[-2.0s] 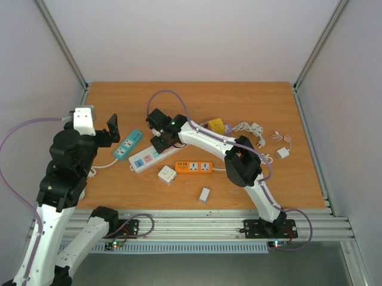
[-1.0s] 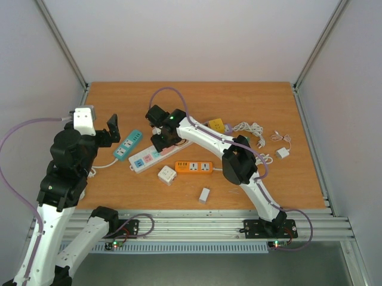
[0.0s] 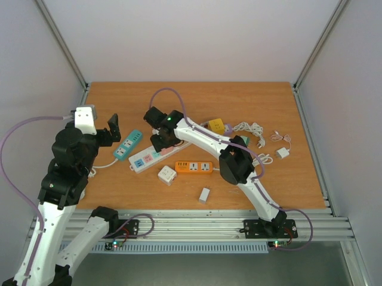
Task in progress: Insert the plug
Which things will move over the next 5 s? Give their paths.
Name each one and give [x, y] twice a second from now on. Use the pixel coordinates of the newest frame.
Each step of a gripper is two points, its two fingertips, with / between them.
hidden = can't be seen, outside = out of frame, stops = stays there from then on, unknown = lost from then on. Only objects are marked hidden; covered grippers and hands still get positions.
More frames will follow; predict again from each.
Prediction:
white flat plug adapter: [160, 132] [160, 132] [160, 132] [160, 132] [160, 132] [160, 132] [160, 132] [159, 132] [158, 133] [161, 125] [166, 115]
robot's left gripper: [86, 116]/[115, 115] [86, 116]/[116, 115] [87, 116]/[116, 115] [89, 117]/[117, 115] [100, 117]/[126, 115] [136, 123]/[153, 118] [151, 122]/[167, 122] [153, 129]/[170, 133] [150, 131]/[164, 135] [150, 130]/[163, 134] [157, 114]/[170, 112]
robot's right gripper: [158, 150]/[167, 141] [162, 150]/[171, 140] [163, 151]/[171, 141] [158, 145]/[171, 132] [177, 145]/[192, 134] [189, 155]/[205, 146] [188, 158]/[204, 149] [184, 162]/[199, 153] [182, 164]/[197, 156] [183, 162]/[197, 154] [182, 155]/[197, 146]

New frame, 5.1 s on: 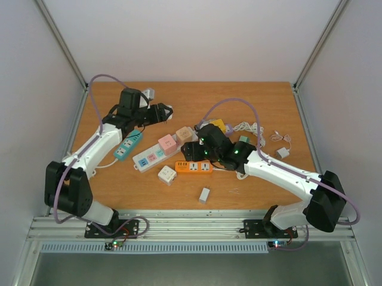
white flat plug adapter: [167, 113] [168, 111] [167, 111] [168, 110] [173, 115] [182, 155] [175, 159] [175, 159] [175, 159] [173, 159] [173, 154]
robot's left gripper: [159, 114]/[171, 111] [164, 116]/[171, 107] [166, 120]/[169, 108] [166, 118]/[168, 105] [165, 111]/[173, 101] [161, 116]/[173, 111] [152, 124]/[168, 120] [149, 128]/[166, 124] [148, 129]/[165, 125] stops
robot's right gripper: [181, 152]/[196, 142] [170, 135]/[184, 123] [164, 124]/[174, 116] [163, 117]/[168, 113] [175, 110]/[178, 107] [182, 119]/[185, 116] [182, 153]/[192, 144] [180, 158]/[191, 156] [176, 156]/[185, 159] [175, 156]/[178, 157] [177, 154]/[180, 155]

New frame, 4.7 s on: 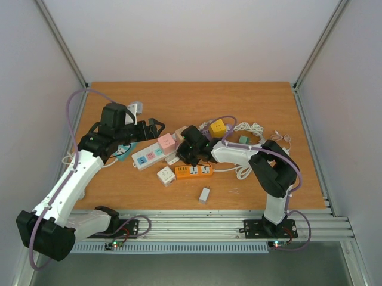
white flat plug adapter: [173, 159] [174, 150] [189, 137] [184, 136] [181, 134] [180, 127] [180, 121] [183, 134] [186, 139] [188, 144] [187, 145]
robot's left gripper: [146, 129]/[163, 126] [146, 130]/[164, 127] [153, 137]/[169, 134] [171, 131]/[179, 126] [178, 134]/[180, 132] [177, 124]/[178, 124] [176, 118]/[177, 117] [168, 120]/[175, 119] [172, 134]/[180, 143] [183, 142]/[188, 149] [188, 147]/[190, 150]
robot's right gripper: [176, 156]/[178, 157] [178, 146]/[181, 147] [193, 134]/[195, 134] [189, 131]/[190, 130] [186, 131]/[187, 129] [187, 130]/[189, 126] [184, 118]/[184, 117] [184, 128]/[184, 126] [188, 133]/[188, 130] [188, 140]/[187, 136] [187, 141]/[186, 137]

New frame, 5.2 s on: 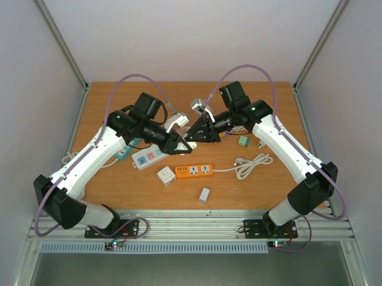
white flat plug adapter: [187, 145] [186, 145] [183, 138] [183, 135] [184, 137] [186, 141] [174, 140] hidden hidden hidden hidden
robot's left gripper: [189, 148]/[191, 151] [190, 149]/[191, 151] [189, 144]/[190, 146] [190, 140]/[192, 142] [186, 140]/[188, 143] [191, 143]/[192, 144] [179, 142]/[180, 144] [156, 151]/[157, 153] [152, 153]/[153, 156] [150, 151]/[152, 153] [150, 150]/[151, 152]
robot's right gripper: [185, 140]/[184, 136] [185, 141]/[183, 134] [187, 138]/[187, 126] [184, 130]/[184, 128] [184, 131]/[184, 128] [186, 135]/[185, 132] [190, 138]/[193, 122] [199, 142]/[209, 131] [200, 142]/[210, 134] stops

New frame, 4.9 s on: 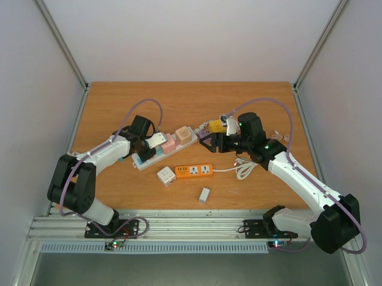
robot's left gripper: [150, 149]/[151, 152] [149, 152]/[150, 154] [149, 152]/[150, 155] [149, 152]/[151, 155] [156, 153]/[158, 155] [154, 151]/[160, 157] [153, 149]/[159, 156] [148, 142]/[159, 150] [122, 128]/[146, 131] [108, 140]/[131, 135] [102, 141]/[125, 135]
robot's right gripper: [200, 145]/[210, 137] [199, 146]/[209, 138] [199, 146]/[208, 139] [199, 147]/[209, 139] [200, 146]/[210, 139] [200, 146]/[210, 138] [200, 146]/[210, 138] [201, 148]/[212, 141] [177, 166]/[189, 154] [160, 176]/[169, 161] [161, 182]/[168, 170]

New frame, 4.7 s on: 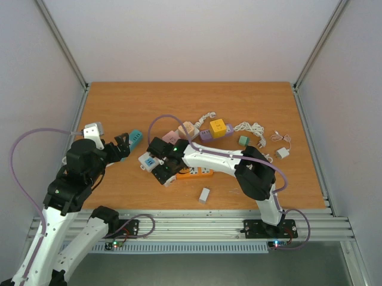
white cube adapter: [167, 176] [166, 176] [169, 160] [173, 139] [170, 136] [168, 132] [167, 129] [164, 121] [158, 112] [162, 110] [181, 109]
robot's left gripper: [103, 140]/[127, 135] [101, 141]/[125, 135] [118, 138]/[139, 136] [143, 131]/[158, 133] [161, 126]/[164, 129] [165, 125]/[164, 124] [165, 124]/[164, 122] [159, 121]/[159, 113] [153, 116]/[149, 103] [153, 116]/[147, 103] [148, 122]/[148, 106]
robot's right gripper: [160, 181]/[168, 166] [161, 181]/[168, 170] [166, 160]/[172, 150] [176, 141]/[179, 132] [173, 139]/[172, 130] [172, 135]/[171, 127] [170, 132]/[170, 122] [175, 131]/[185, 110] [151, 127]/[163, 101] [149, 120]/[156, 105] [176, 119]/[182, 104]

